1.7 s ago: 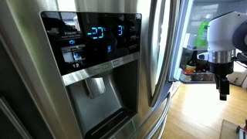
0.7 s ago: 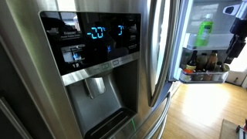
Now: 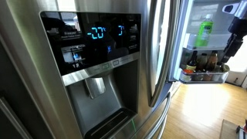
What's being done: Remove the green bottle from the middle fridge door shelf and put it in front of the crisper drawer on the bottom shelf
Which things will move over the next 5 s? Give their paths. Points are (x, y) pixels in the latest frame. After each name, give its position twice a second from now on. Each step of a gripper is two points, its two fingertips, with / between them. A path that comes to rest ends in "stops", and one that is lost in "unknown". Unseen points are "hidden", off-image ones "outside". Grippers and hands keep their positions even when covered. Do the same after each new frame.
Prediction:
green bottle: (204, 32) (204, 32) (204, 32) (204, 32) (204, 32) (203, 32) (202, 30) (200, 27) (198, 24) (195, 22) (189, 19)
gripper: (224, 53)/(222, 62) (214, 33)/(206, 40) (217, 24)/(205, 30) (218, 24)/(205, 30) (217, 23)/(205, 28) (216, 24)/(204, 29) (211, 25)/(199, 29) (205, 25)/(197, 28) (203, 15)/(195, 21) (197, 14)/(191, 23) (191, 9)/(186, 19)

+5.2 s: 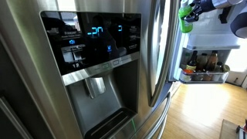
green bottle: (185, 18) (176, 27) (171, 31) (166, 34) hidden hidden hidden hidden hidden hidden hidden
gripper: (186, 8)/(182, 19) (176, 18)/(172, 26) (171, 26)/(167, 32) (169, 25)/(164, 32) (149, 42)/(144, 47) (139, 55)/(135, 60) (137, 64)/(133, 68) (140, 68)/(136, 72) (142, 67)/(136, 73) (142, 65)/(137, 71) (138, 68)/(133, 74)

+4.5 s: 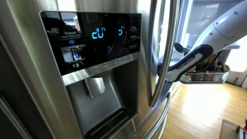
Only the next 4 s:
gripper: (142, 65)/(137, 71) (138, 68)/(133, 74) (144, 66)/(139, 72) (145, 63)/(140, 70) (150, 61)/(145, 67) (163, 50)/(158, 56) (178, 39)/(172, 46) (190, 36)/(182, 42) (193, 39)/(184, 44)

